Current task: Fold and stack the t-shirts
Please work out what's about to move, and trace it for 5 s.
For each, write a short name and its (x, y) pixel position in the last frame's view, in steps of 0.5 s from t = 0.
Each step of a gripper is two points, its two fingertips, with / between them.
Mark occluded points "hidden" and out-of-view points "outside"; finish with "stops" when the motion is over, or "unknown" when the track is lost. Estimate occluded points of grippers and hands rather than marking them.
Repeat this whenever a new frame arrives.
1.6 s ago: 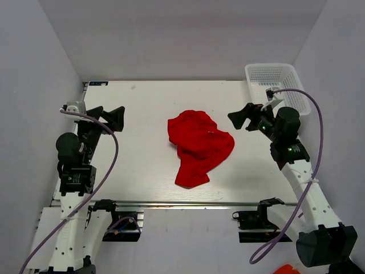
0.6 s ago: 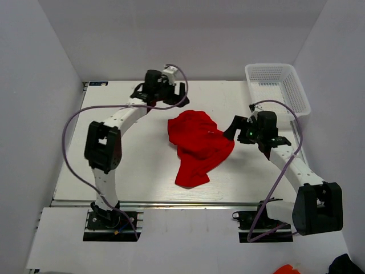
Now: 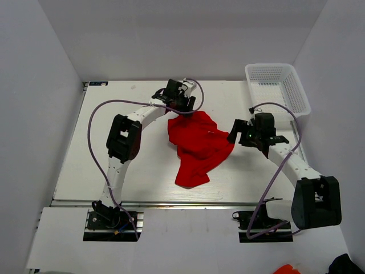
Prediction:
red t-shirt: (198, 146) (198, 146) (198, 146) (200, 140) (206, 114) (197, 105) (201, 127) (196, 153) (195, 159) (196, 146) (196, 146)
robot's left gripper: (183, 110)/(192, 114) (187, 116)/(187, 116) (185, 119)/(185, 119) (184, 105)/(184, 105) (158, 74)/(158, 74) (99, 65)/(99, 65) (28, 75)/(28, 75) (46, 72)/(46, 72) (107, 107)/(125, 101) (114, 100)/(133, 95) (145, 106)/(162, 108)
robot's right gripper: (228, 138)/(243, 141) (226, 140)/(240, 143) (226, 140)/(236, 141) (229, 129)/(229, 129) (235, 101)/(235, 101) (282, 73)/(282, 73) (325, 78)/(325, 78) (296, 70)/(296, 70) (206, 85)/(209, 83) (205, 95)/(219, 90) (211, 145)/(225, 144)

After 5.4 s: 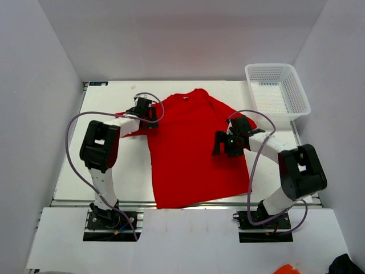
red t-shirt: (194, 147) (184, 142) (174, 139) (174, 139) (171, 141) (169, 144) stops
robot's left gripper: (136, 127)/(152, 125) (130, 166)/(145, 157) (147, 156)/(164, 152) (133, 130)/(151, 125) (124, 148)/(140, 142) (124, 174)/(140, 165) (135, 120)/(153, 118) (155, 106)/(170, 112) (158, 105)/(171, 112) (159, 102)/(162, 103) (161, 104)/(161, 104)
robot's right gripper: (213, 154)/(228, 155) (198, 124)/(212, 124) (189, 116)/(202, 112) (202, 157)/(215, 154) (206, 171)/(219, 169) (212, 158)/(227, 157) (209, 151)/(224, 149) (210, 159)/(224, 158) stops

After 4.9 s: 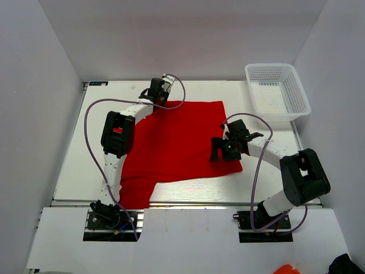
robot's left gripper: (161, 101)/(161, 101) (156, 98)/(156, 98) (145, 90)/(158, 95) (160, 97)/(170, 106) (162, 104)/(171, 114) (160, 101)/(166, 105) (161, 104)/(161, 104) (155, 101)/(155, 101) (137, 90)/(137, 90) (116, 75)/(121, 77) (107, 71)/(123, 75)

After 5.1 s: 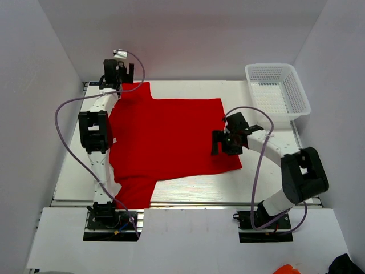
red t-shirt: (165, 141) (165, 141) (165, 141) (165, 137) (166, 133) stops
robot's left gripper: (113, 72)/(130, 74) (123, 118)/(139, 115) (121, 136)/(136, 132) (125, 114)/(140, 109) (124, 120)/(140, 115) (121, 165)/(136, 155) (119, 185)/(134, 172) (123, 190)/(133, 182) (130, 185)/(130, 185) (132, 182)/(132, 182) (133, 187)/(133, 187)
robot's right gripper: (211, 155)/(227, 155) (214, 142)/(230, 142) (210, 144)/(226, 145) (212, 128)/(227, 131) (216, 123)/(231, 125) (217, 139)/(231, 141) (218, 140)/(232, 142) (218, 141)/(232, 143) (223, 154)/(238, 157) (227, 156)/(236, 160) (231, 161)/(231, 161)

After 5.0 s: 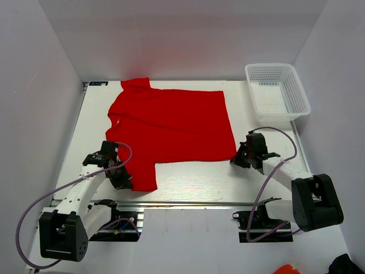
red t-shirt: (167, 130) (167, 130) (167, 129) (167, 126) (168, 123) (168, 118) (167, 115) (167, 113) (167, 113) (167, 113) (168, 118)
robot's left gripper: (133, 187)/(133, 187) (137, 179)/(137, 179) (138, 173)/(138, 173) (140, 166)/(140, 166) (141, 141)/(141, 141) (134, 120)/(134, 120) (133, 109)/(133, 109) (131, 99)/(132, 99) (120, 92)/(134, 84) (129, 119)/(143, 111) (126, 142)/(140, 135)
robot's right gripper: (231, 161)/(231, 161) (228, 163)/(229, 164) (224, 156)/(232, 159) (228, 156)/(228, 156) (226, 145)/(226, 145) (224, 131)/(224, 131) (224, 119)/(224, 119) (225, 114)/(225, 114) (215, 110)/(230, 114) (213, 120)/(227, 122) (214, 127)/(227, 130)

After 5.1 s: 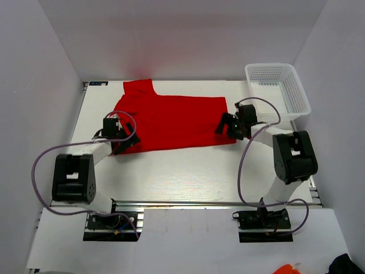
red t-shirt: (169, 120) (169, 139) stops
robot's left gripper: (125, 149)/(140, 141) (125, 166)/(139, 156) (129, 142)/(143, 134) (133, 132)/(146, 124) (131, 121)/(145, 113) (128, 87)/(141, 80) (127, 91)/(141, 87) (131, 91)/(140, 90) (138, 91)/(138, 91) (136, 95)/(136, 95) (133, 96)/(133, 96)
robot's right gripper: (216, 133)/(229, 136) (219, 158)/(232, 162) (216, 145)/(229, 146) (214, 145)/(227, 147) (215, 143)/(228, 145) (218, 121)/(233, 124) (221, 112)/(236, 115) (223, 112)/(238, 115) (222, 112)/(236, 115) (226, 116)/(227, 116) (228, 116)/(232, 118)

